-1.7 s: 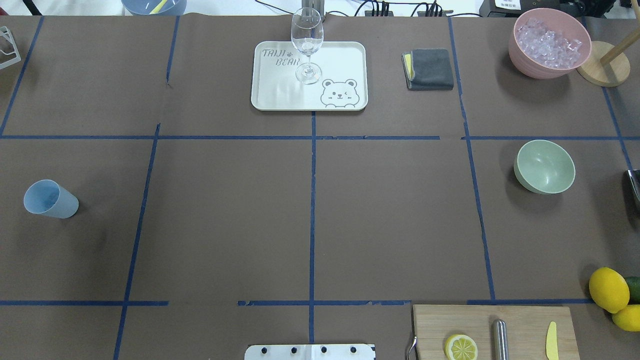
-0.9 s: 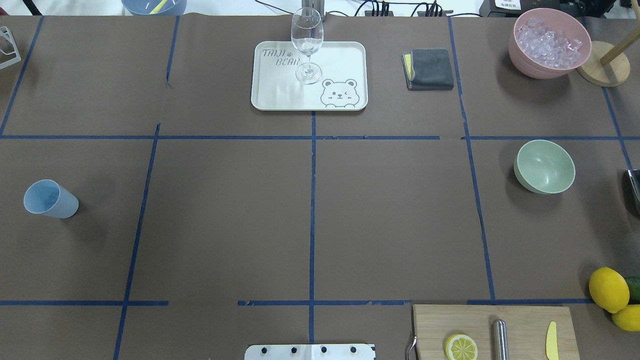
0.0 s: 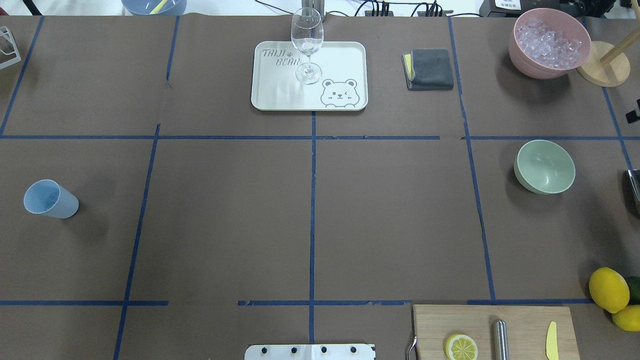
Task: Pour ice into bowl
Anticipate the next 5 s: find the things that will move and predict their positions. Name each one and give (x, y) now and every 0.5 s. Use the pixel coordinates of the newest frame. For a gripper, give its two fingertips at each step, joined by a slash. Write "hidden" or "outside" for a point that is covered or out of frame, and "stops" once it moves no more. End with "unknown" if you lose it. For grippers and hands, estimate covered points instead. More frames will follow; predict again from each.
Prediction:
light green bowl: (544, 167) (544, 167) (544, 167) (544, 167) (542, 168) (532, 162) (491, 141) (410, 138) (336, 153) (293, 161) (260, 166)
robot's left gripper: outside outside outside/(3, 190) outside/(5, 192) outside/(6, 193) outside/(14, 194) (8, 220)/(50, 221) (4, 222)/(46, 222) (22, 216)/(62, 216) (34, 211)/(73, 210) (38, 212)/(77, 212)
robot's right gripper: (626, 122)/outside (577, 146)/(613, 148) (557, 162)/(592, 164) (556, 169)/(588, 171) (563, 172)/(569, 173) (553, 168)/(555, 168) (521, 139)/(522, 140) (435, 148)/(437, 149) (364, 166)/(366, 167) (313, 170)/(315, 170) (290, 175)/(292, 176)

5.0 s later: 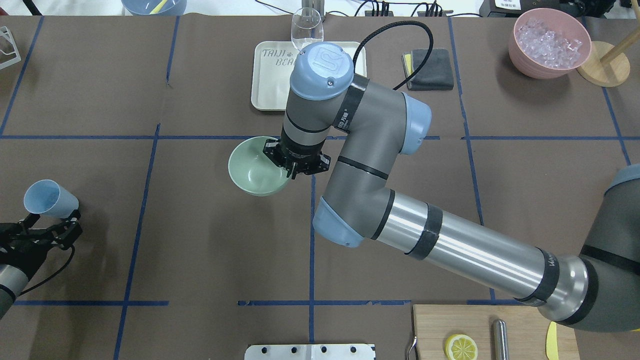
light green bowl: (260, 166) (251, 176) (245, 188) (242, 196) (238, 204) (234, 204) (230, 202) stops
light blue cup: (51, 199) (48, 198) (49, 197) (52, 196) (52, 193) (56, 187) (61, 180) (80, 171) (95, 161) (109, 149) (138, 148)
small batch of ice cubes: hidden hidden hidden hidden hidden hidden hidden hidden hidden (111, 154) (138, 154)
robot's left gripper: (38, 212)/(77, 212) (32, 210)/(70, 209) (35, 203)/(74, 202) (44, 195)/(82, 194) (39, 186)/(77, 187) (46, 179)/(76, 180) (51, 171)/(77, 174) (77, 161)/(103, 165) (90, 154)/(117, 164) (97, 132)/(128, 141) (130, 137)/(162, 147)
robot's right gripper: (290, 175)/(292, 176) (278, 183)/(281, 184) (274, 196)/(276, 196) (272, 203)/(274, 204) (267, 211)/(269, 211) (262, 210)/(264, 210) (250, 202)/(261, 205) (232, 192)/(271, 202) (283, 181)/(322, 194) (326, 170)/(365, 183) (337, 164)/(376, 177)

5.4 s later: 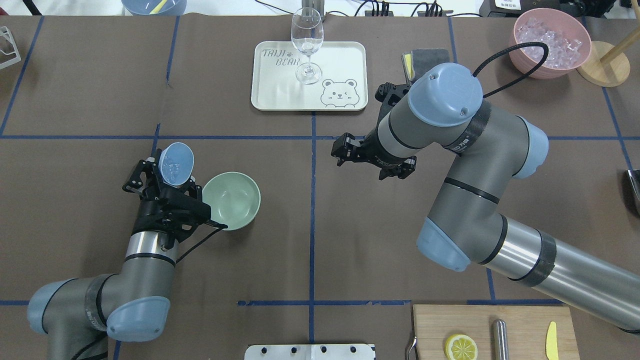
light blue cup: (173, 165) (178, 172) (183, 180) (183, 180) (182, 177) (181, 174) (180, 166) (177, 156) (146, 133) (94, 116) (52, 119)
small batch of ice cubes: (173, 168) hidden hidden hidden (212, 189) (234, 207) stops
robot's left gripper: (160, 151)/(187, 165) (175, 155)/(191, 172) (190, 165)/(197, 182) (191, 165)/(191, 180) (193, 162)/(188, 177) (193, 161)/(187, 175) (193, 155)/(190, 171) (188, 139)/(187, 160) (153, 112)/(158, 139) (81, 89)/(100, 118) (44, 109)/(72, 129)
robot's right gripper: (340, 163)/(378, 176) (342, 164)/(380, 176) (343, 164)/(381, 176) (342, 164)/(380, 177) (342, 164)/(380, 177) (342, 164)/(380, 176) (340, 165)/(378, 177) (332, 167)/(370, 179) (308, 169)/(346, 180) (266, 178)/(305, 188) (237, 193)/(275, 201)

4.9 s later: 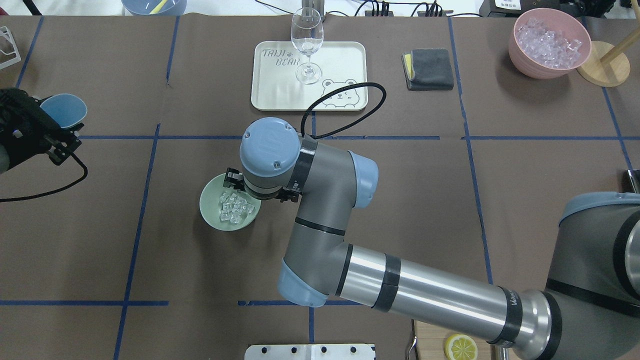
light green bowl: (229, 201) (229, 201) (225, 198) (221, 187) (266, 158) (317, 141) (346, 131) (365, 129) (398, 142) (461, 165) (534, 183)
light blue cup: (61, 113) (34, 132) (24, 138) (16, 143) (30, 162) (38, 178) (43, 190) stops
small batch of ice cubes: (234, 207) (234, 207) (229, 206) (226, 194) (270, 166) (318, 149) (345, 140) (364, 139) (395, 152) (454, 172) (521, 190)
robot's left gripper: (52, 102)/(78, 125) (29, 123)/(57, 139) (20, 131)/(47, 140) (4, 133)/(32, 140) (22, 155)/(48, 158) (30, 172)/(56, 174) (28, 174)/(58, 176) (23, 175)/(60, 178) (24, 171)/(62, 179) (1, 140)/(42, 154) outside/(18, 136)
robot's right gripper: (242, 190)/(280, 198) (238, 198)/(269, 203) (250, 203)/(256, 204) (246, 192)/(248, 192) (290, 164)/(292, 165) (351, 148)/(352, 149) (376, 138)/(378, 138) (394, 136)/(396, 136) (425, 147)/(427, 147) (490, 168)/(491, 168) (557, 183)/(558, 183)

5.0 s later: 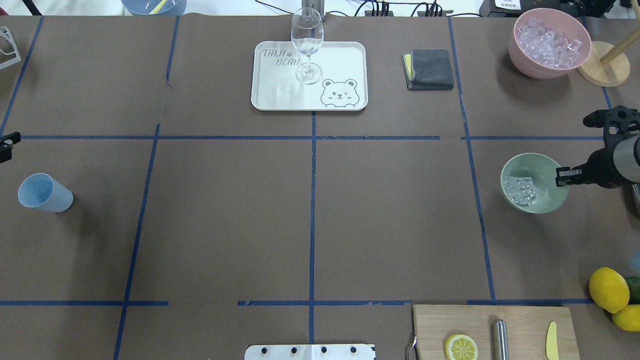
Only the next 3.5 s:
light green bowl: (534, 183) (554, 187) stops
small batch of ice cubes: (521, 190) (541, 193) stops
robot's left gripper: outside/(18, 136) outside/(13, 136) outside/(9, 142) outside outside outside outside outside
robot's right gripper: (557, 183)/(558, 183) (580, 185)/(583, 185) (616, 170)/outside outside outside outside outside outside

